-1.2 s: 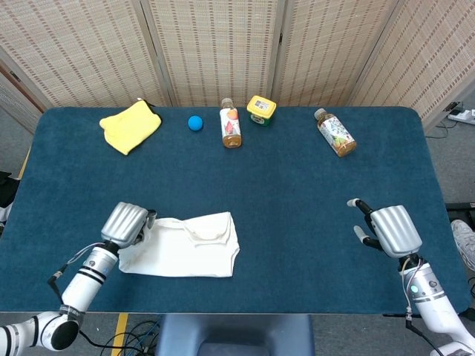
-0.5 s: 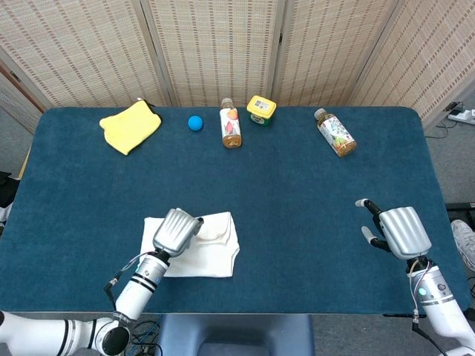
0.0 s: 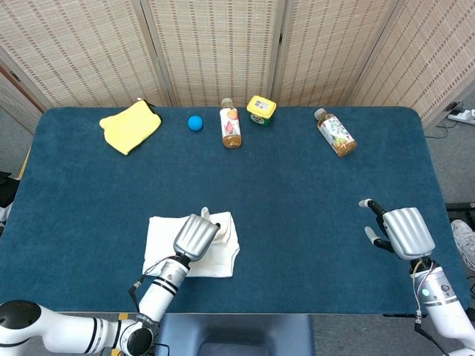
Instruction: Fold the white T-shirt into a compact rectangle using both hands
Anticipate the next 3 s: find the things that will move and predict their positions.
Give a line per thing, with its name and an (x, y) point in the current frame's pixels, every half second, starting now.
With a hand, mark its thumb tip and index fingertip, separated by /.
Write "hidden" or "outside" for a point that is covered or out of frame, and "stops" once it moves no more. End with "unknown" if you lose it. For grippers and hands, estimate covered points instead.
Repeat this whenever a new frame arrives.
left robot hand: (213, 231)/(217, 225) (223, 233)/(228, 226) (230, 241)/(242, 220) (217, 247)/(237, 211) (215, 254)/(235, 218) (224, 263)/(243, 230) (212, 259)/(229, 220)
right robot hand: (367, 228)/(360, 204) (369, 228)/(363, 203) (371, 228)/(365, 203) (370, 227)/(364, 202) (370, 227)/(364, 202) (373, 227)/(367, 202) (377, 226)/(372, 200)

